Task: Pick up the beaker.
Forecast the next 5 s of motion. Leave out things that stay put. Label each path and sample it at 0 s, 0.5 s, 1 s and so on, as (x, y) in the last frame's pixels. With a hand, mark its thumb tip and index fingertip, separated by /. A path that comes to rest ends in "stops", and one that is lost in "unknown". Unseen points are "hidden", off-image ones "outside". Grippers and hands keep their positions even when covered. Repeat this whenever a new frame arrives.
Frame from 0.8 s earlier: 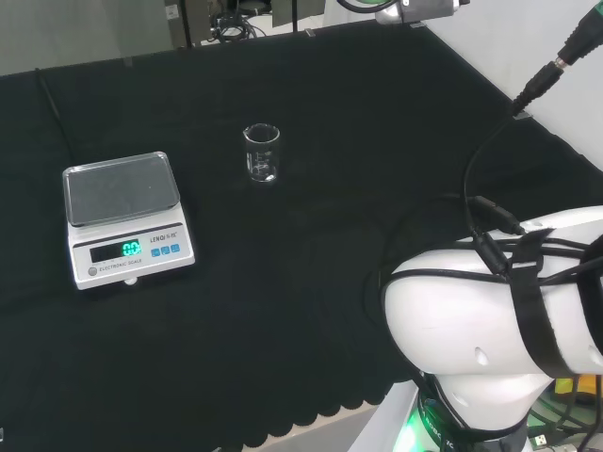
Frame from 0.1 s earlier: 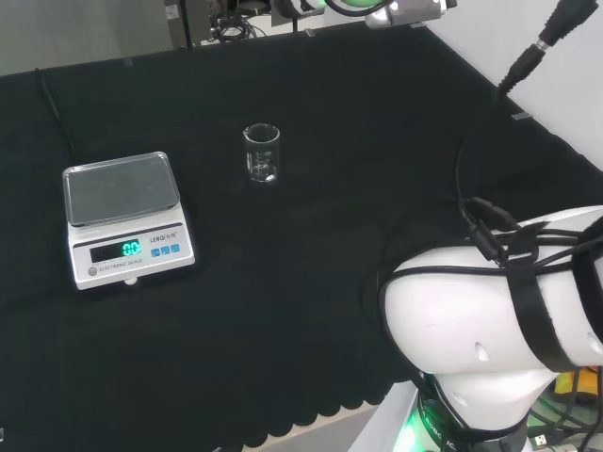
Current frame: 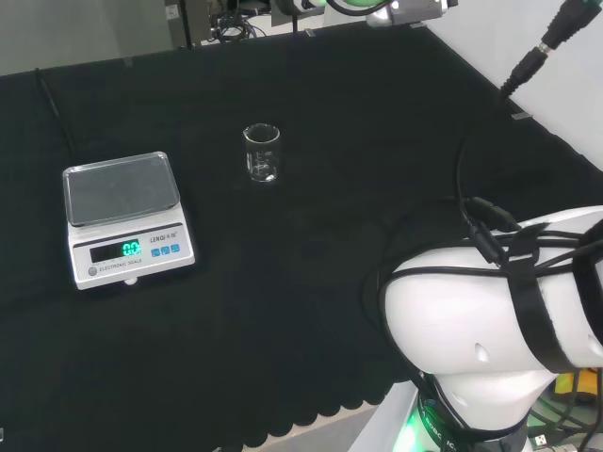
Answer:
five-fingered robot hand: (282, 8)/(372, 22) (274, 12)/(361, 30) (263, 59)/(334, 73) (251, 81)/(317, 90) (239, 102)/(299, 107) (233, 122)/(290, 124) (232, 137)/(287, 137) (233, 148)/(285, 146) (236, 156)/(281, 153) (238, 164)/(277, 159) (240, 170)/(274, 164)

